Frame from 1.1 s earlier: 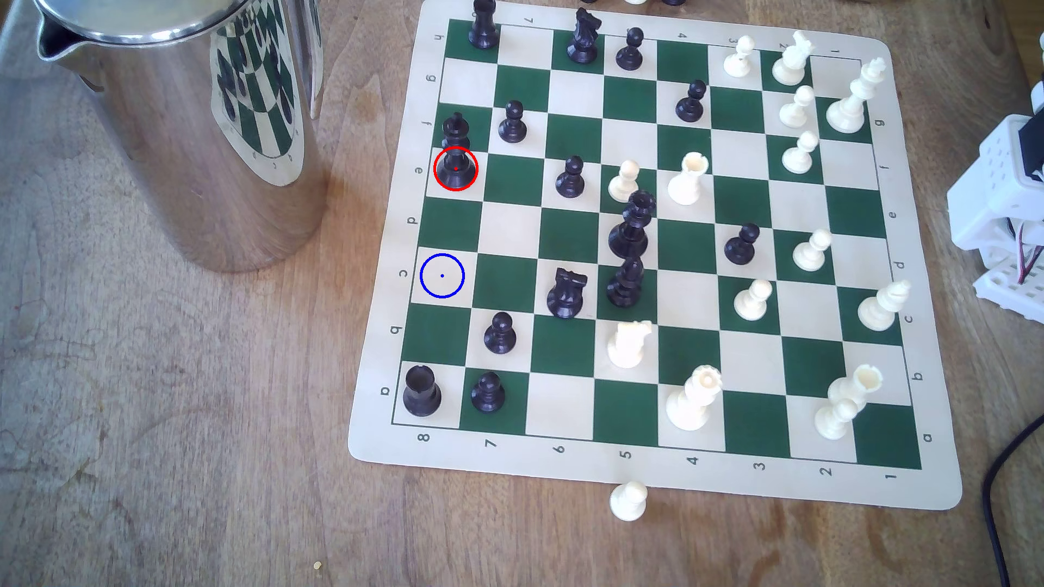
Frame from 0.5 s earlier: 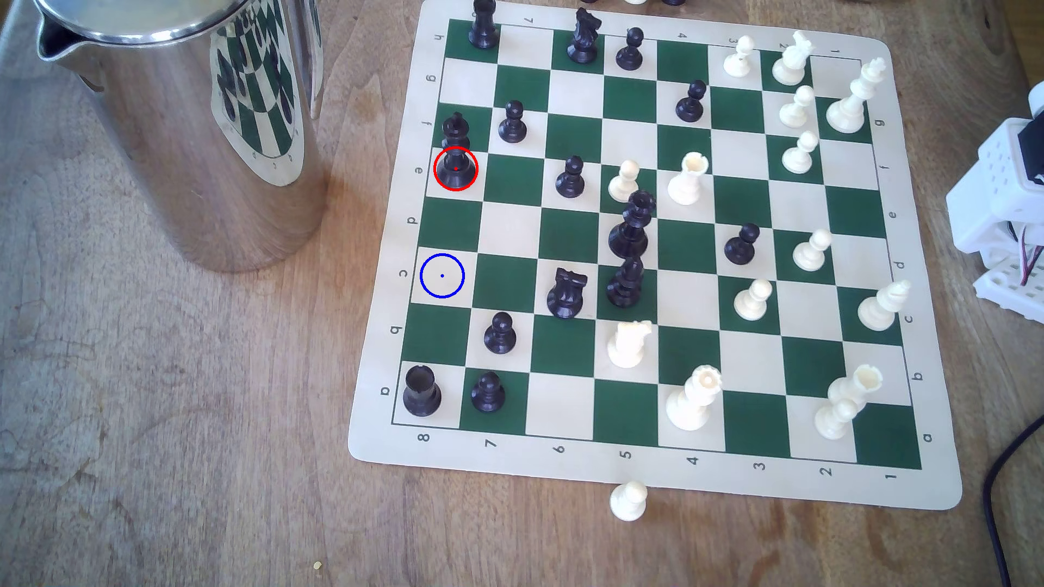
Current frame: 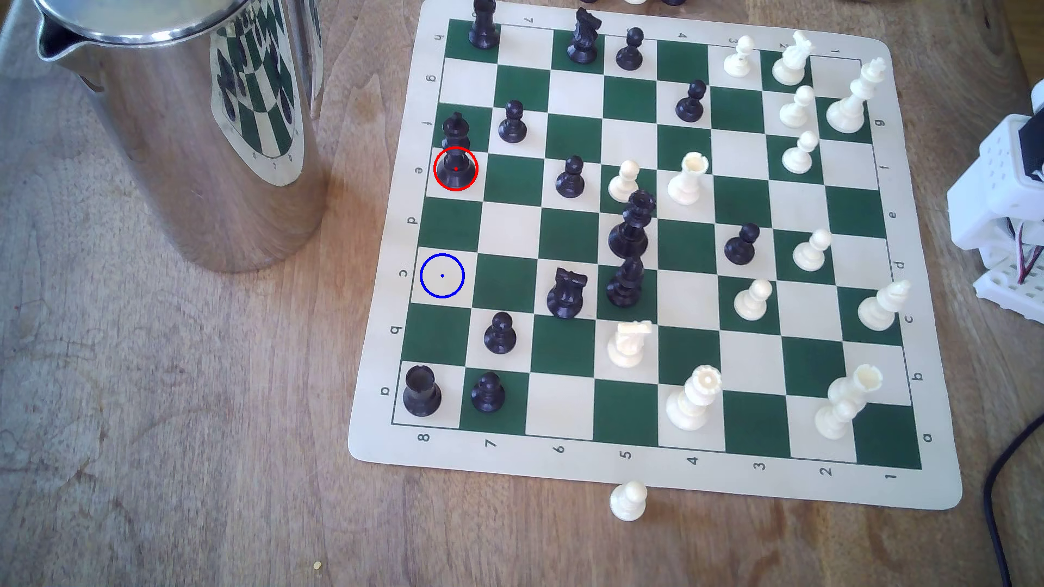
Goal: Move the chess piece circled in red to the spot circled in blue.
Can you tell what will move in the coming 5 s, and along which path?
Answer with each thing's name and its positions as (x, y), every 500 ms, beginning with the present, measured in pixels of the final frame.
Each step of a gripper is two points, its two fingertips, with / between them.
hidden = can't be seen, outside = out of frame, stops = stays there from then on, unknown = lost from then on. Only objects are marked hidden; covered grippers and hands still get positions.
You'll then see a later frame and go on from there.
gripper: outside outside (763, 99)/(766, 112) (690, 84)/(687, 121) (550, 139)/(544, 177) (503, 119)/(494, 155) (481, 112)/(471, 147) (464, 135)/(455, 171) (452, 120)/(441, 156) (452, 133)/(443, 165) (447, 126)/(443, 139)

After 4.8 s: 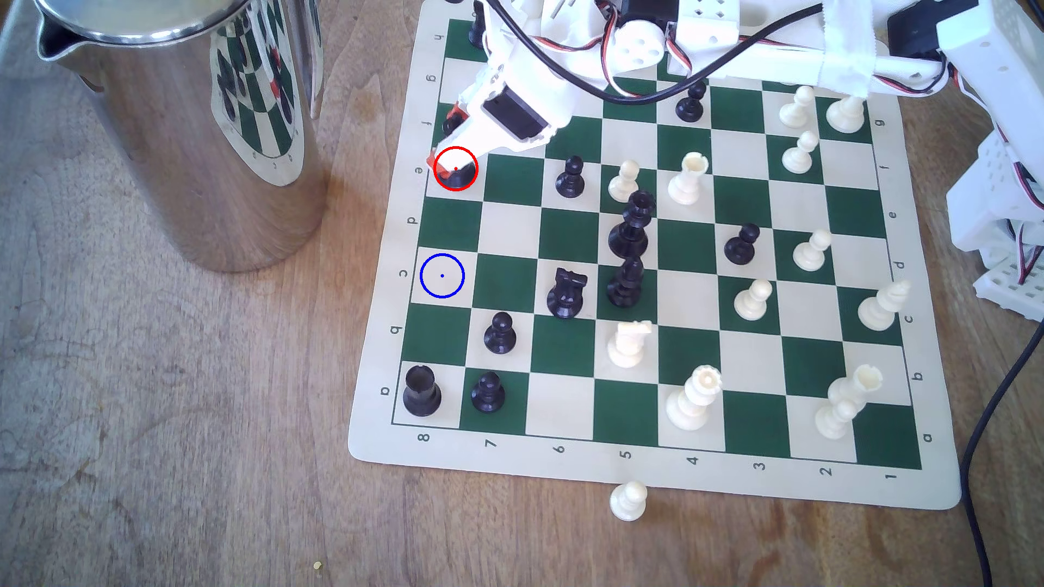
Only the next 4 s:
black chess king: (455, 153) (457, 150) (453, 107) (461, 142) (464, 218) (458, 259) (448, 257) (438, 255) (439, 255)
gripper: (446, 126)/(438, 155) (448, 127)/(445, 135) (443, 96)/(441, 104) (455, 86)/(454, 96) (447, 223)/(448, 233) (436, 243)/(436, 253) (420, 226)/(420, 235) (420, 228)/(420, 238) (428, 235)/(428, 245)

